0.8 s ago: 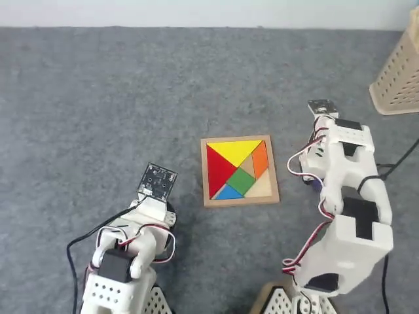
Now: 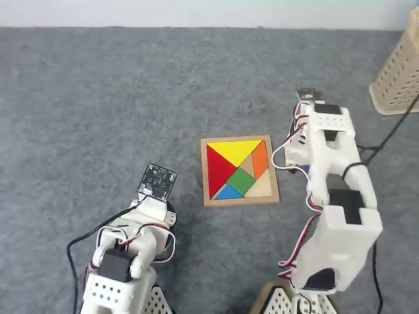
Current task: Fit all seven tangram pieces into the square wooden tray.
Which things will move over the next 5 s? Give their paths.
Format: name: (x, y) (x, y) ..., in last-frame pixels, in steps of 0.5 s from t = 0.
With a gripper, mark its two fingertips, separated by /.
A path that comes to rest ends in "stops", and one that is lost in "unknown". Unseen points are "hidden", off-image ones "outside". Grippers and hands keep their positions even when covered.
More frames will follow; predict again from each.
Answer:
purple triangle tangram piece: (313, 170) (317, 169) (317, 169) (316, 166) (318, 164) (324, 165) (326, 161) (311, 162) (288, 170) (264, 178) (263, 182)
right gripper: (298, 167)/(317, 165) (306, 170)/(325, 168) (309, 170)/(327, 168) (306, 150)/(325, 152) (307, 156)/(325, 158) (315, 162)/(331, 164) (318, 159)/(333, 162) (304, 160)/(318, 163) (280, 167)/(295, 170) (257, 174)/(271, 177) (257, 175)/(271, 178)

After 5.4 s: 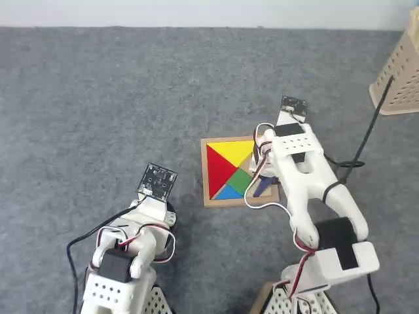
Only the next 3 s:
right gripper: (261, 175)/(275, 180) (263, 178)/(277, 180) (260, 179)/(275, 180) (258, 181)/(273, 180) (259, 180)/(274, 178) (276, 192)/(290, 190) (295, 206)/(307, 204)

